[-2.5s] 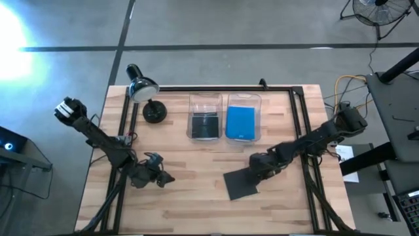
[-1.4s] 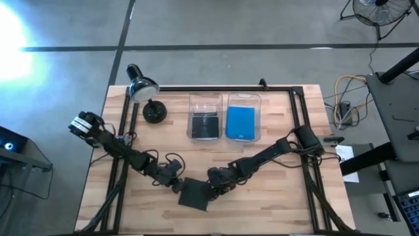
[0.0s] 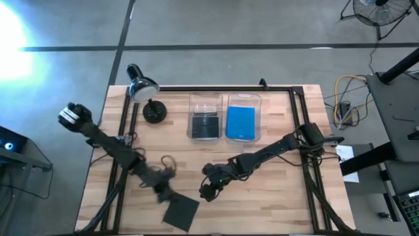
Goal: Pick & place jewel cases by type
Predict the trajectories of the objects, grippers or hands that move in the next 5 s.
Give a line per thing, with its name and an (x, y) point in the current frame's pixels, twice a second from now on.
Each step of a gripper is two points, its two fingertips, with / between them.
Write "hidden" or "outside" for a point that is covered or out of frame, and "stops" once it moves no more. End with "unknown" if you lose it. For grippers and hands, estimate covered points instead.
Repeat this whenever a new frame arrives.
black jewel case: (181, 212) (181, 207) (182, 202) (180, 193) (174, 178) (174, 177) (176, 180) (175, 182) (178, 181) (185, 178) (185, 178)
robot's left gripper: (175, 198)/(176, 203) (162, 227)/(161, 235) (168, 222)/(168, 230) (164, 194)/(166, 202) (158, 168)/(164, 172) (163, 170)/(169, 172) (167, 177)/(172, 180) (166, 178)/(172, 181) (169, 183)/(174, 186) (168, 184)/(173, 188) (173, 192)/(177, 197)
robot's right gripper: (200, 196)/(205, 191) (193, 202)/(196, 197) (189, 212)/(192, 207) (188, 207)/(192, 201) (179, 176)/(184, 171) (186, 178)/(192, 175) (186, 181)/(193, 179) (181, 180)/(187, 177) (175, 176)/(181, 173) (179, 175)/(185, 171) (191, 175)/(198, 171)

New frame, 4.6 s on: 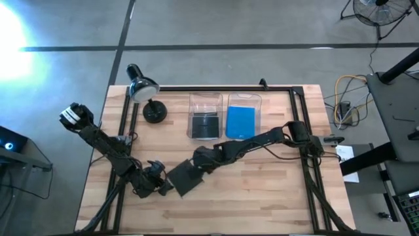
robot's left gripper: (169, 185)/(174, 188) (174, 194)/(178, 198) (174, 194)/(178, 199) (174, 194)/(178, 199) (174, 194)/(178, 199) (174, 195)/(178, 199) (175, 194)/(179, 198) (178, 189)/(182, 194) stops
robot's right gripper: (191, 174)/(198, 170) (190, 176)/(196, 172) (185, 182)/(191, 177) (183, 184)/(188, 179) (191, 168)/(197, 162) (193, 169)/(199, 163) (189, 174)/(194, 168) (188, 181)/(194, 175) (182, 183)/(186, 177) (182, 186)/(186, 182) (185, 181)/(185, 181)

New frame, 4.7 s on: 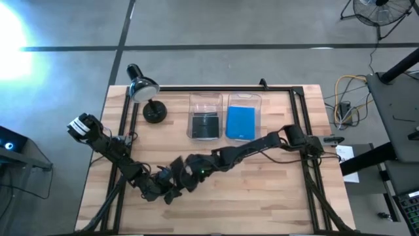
black jewel case: (179, 174) (179, 173) (197, 120) (203, 125) stops
robot's left gripper: (178, 188)/(182, 193) (173, 193)/(176, 199) (165, 184)/(168, 188) (167, 180)/(170, 184) (167, 179)/(170, 184) (175, 166)/(175, 172) (176, 152)/(169, 156) (151, 134)/(146, 141) (166, 138)/(166, 143) stops
robot's right gripper: (183, 185)/(185, 183) (189, 179)/(189, 179) (200, 130)/(200, 130) (206, 132)/(208, 132) (226, 125)/(236, 119) (219, 158)/(224, 148) (243, 161)/(239, 151) (265, 142)/(262, 133) (264, 144)/(262, 135) (261, 150)/(261, 141) (267, 144)/(265, 134)

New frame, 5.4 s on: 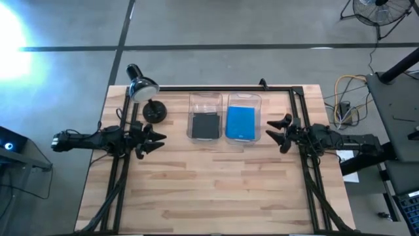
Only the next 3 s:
robot's right gripper: (265, 131)/(267, 123) (266, 131)/(267, 123) (265, 131)/(267, 122) (271, 142)/(269, 130) stops

